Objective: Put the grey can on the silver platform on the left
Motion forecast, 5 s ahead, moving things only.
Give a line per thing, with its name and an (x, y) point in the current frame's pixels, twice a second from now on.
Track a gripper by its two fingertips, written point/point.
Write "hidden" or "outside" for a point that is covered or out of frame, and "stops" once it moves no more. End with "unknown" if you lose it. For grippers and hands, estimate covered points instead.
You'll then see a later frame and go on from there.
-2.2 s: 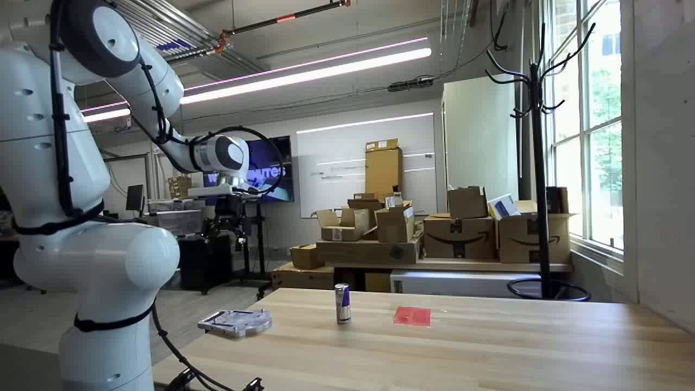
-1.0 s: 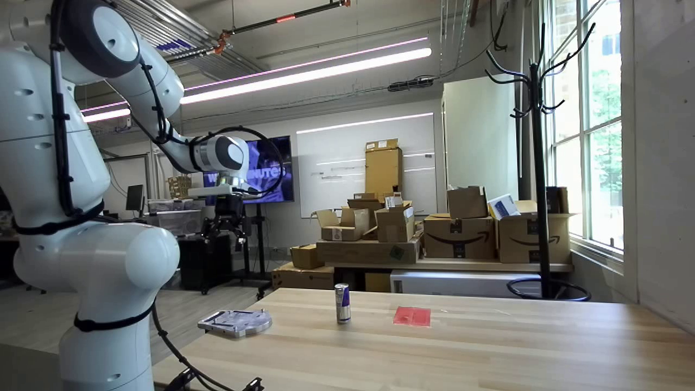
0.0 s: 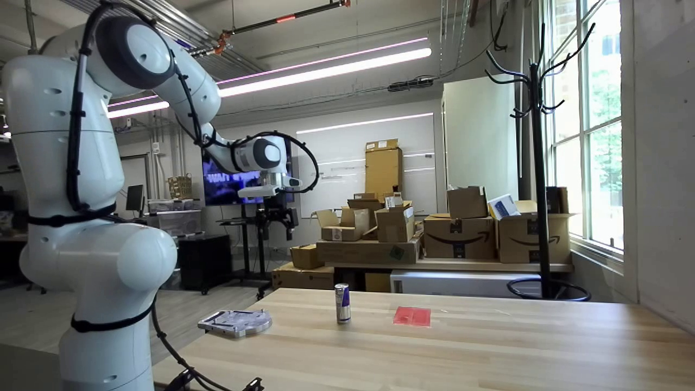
grey and blue drink can: (343, 303) (343, 303) (343, 303) (343, 303) (343, 303) (343, 303) (343, 303) (345, 304) (343, 301) (330, 281) (302, 271)
gripper: (289, 240)/(266, 240) (321, 246)/(300, 246) (340, 258)/(320, 258) (349, 272)/(329, 272) (355, 283)/(334, 282) (355, 290)/(335, 289) (354, 295)/(333, 293) (352, 300)/(338, 299) (349, 297)/(336, 296) (340, 275)/(326, 274) (308, 266)/(294, 265)

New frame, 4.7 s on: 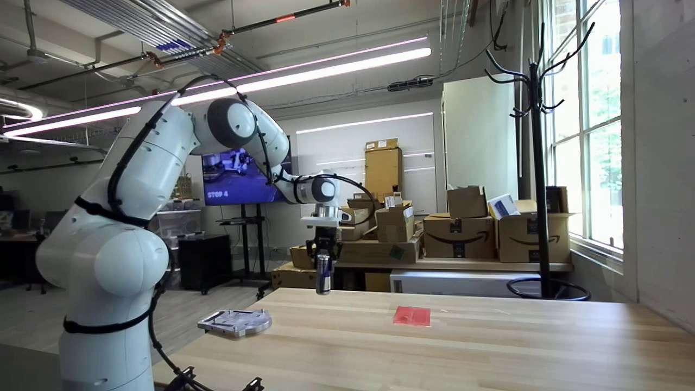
grey and blue drink can: (324, 275) (291, 270) (271, 270) (257, 279) (251, 288) (245, 299) (241, 302) stops
gripper: (331, 271)/(316, 270) (299, 265)/(284, 265) (279, 265)/(264, 267) (263, 274)/(247, 275) (256, 282)/(241, 284) (253, 293)/(238, 296) (247, 296)/(233, 299) (252, 293)/(233, 298) (257, 291)/(233, 295) (246, 267)/(221, 272) (269, 244)/(244, 247)

